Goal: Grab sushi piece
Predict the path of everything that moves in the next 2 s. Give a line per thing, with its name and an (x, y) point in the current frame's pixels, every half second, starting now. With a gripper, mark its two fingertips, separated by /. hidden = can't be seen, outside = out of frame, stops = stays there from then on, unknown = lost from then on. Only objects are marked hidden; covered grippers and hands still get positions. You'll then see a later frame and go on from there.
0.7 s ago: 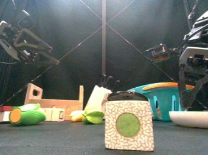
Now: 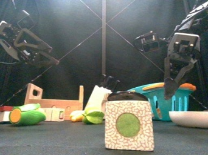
right gripper: (167, 100)/(165, 99) (147, 103)/(145, 101) (122, 103)/(122, 101) (123, 125)/(122, 115) (125, 130)/(123, 119)

